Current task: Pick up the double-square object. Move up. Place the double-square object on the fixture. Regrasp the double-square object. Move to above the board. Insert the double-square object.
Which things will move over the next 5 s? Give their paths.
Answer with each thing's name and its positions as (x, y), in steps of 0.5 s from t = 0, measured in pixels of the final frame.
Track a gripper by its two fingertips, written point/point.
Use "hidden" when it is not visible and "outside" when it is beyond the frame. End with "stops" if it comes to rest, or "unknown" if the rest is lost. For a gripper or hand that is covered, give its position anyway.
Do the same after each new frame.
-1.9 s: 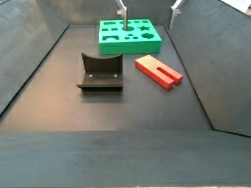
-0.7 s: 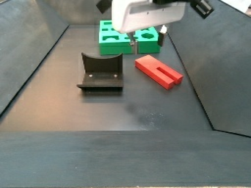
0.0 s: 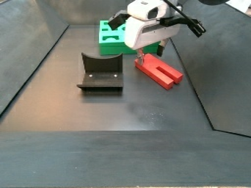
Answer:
red double-square object: (159, 72) (158, 72) (157, 72) (158, 72) (157, 70) (158, 61) (159, 49) (157, 37) (154, 26) (136, 22) (114, 23)
gripper: (141, 63)/(157, 56) (135, 66)/(151, 58) (133, 67)/(143, 62) (135, 66)/(143, 62) (135, 64)/(142, 61) (135, 56)/(143, 53) (136, 43)/(144, 40) (137, 24)/(146, 22) (134, 12)/(144, 11) (118, 11)/(133, 12) (104, 11)/(120, 14)

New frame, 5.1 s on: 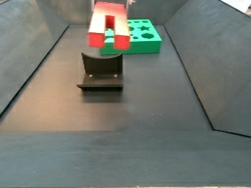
red double-square object: (110, 23) (100, 29) (104, 32) (105, 35) (106, 35) (106, 50) (104, 59) stops
gripper: (101, 11)/(117, 14) (93, 14)/(108, 16) (95, 14)/(109, 14) (96, 12)/(110, 12) (97, 10)/(111, 10) (98, 22)/(111, 22) (98, 37)/(110, 37) (98, 37)/(110, 38) (88, 30)/(117, 31) (85, 7)/(116, 8) outside

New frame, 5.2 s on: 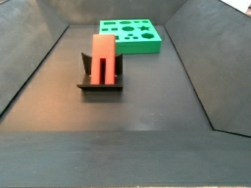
red double-square object: (103, 60) (103, 60) (103, 60) (103, 60) (103, 60) (103, 60) (103, 60) (103, 60) (102, 57) (99, 51) (94, 28)
gripper: outside outside outside outside outside outside outside (86, 26)/(116, 23) (88, 46)/(116, 44) (92, 38)/(106, 37) (86, 17)/(102, 15)

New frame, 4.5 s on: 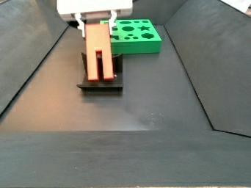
red double-square object: (99, 51) (94, 28) (89, 5) (102, 1) (123, 0) hidden hidden hidden hidden (109, 3) (107, 8)
gripper: (92, 38)/(106, 37) (86, 17)/(102, 15) outside outside outside outside outside outside outside outside outside

